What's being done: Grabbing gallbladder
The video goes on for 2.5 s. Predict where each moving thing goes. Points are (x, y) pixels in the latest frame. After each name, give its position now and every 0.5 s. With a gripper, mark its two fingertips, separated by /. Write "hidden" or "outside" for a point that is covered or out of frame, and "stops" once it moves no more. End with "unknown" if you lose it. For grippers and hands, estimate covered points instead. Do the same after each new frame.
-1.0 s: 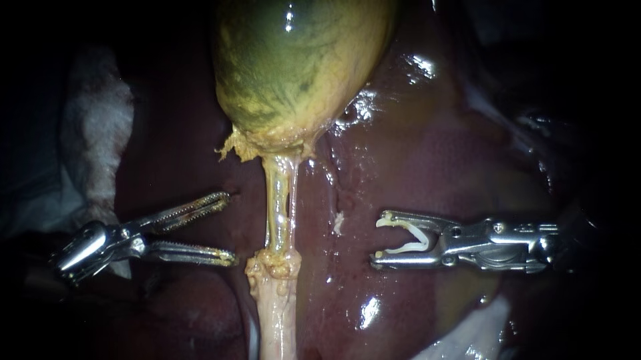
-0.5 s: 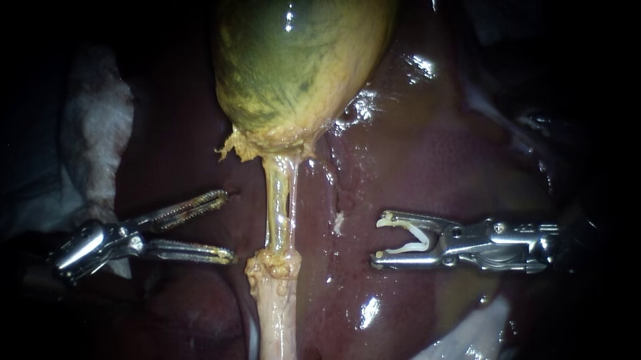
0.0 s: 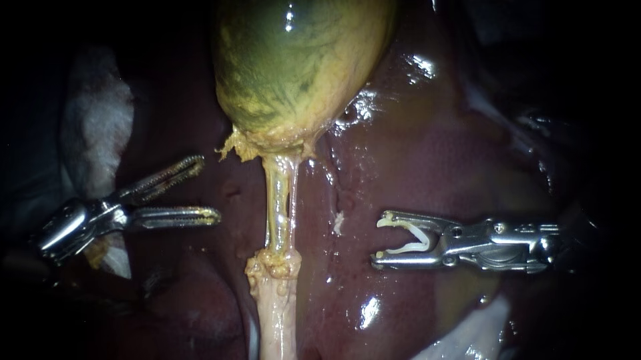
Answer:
green gallbladder: (298, 66) (298, 66) (298, 66) (297, 65) (293, 65) (285, 61)
left gripper: (203, 160)/(220, 215) (222, 134)/(242, 170) (236, 138)/(245, 153) (240, 137)/(244, 144) (226, 141)/(230, 148) (203, 125)/(207, 132)

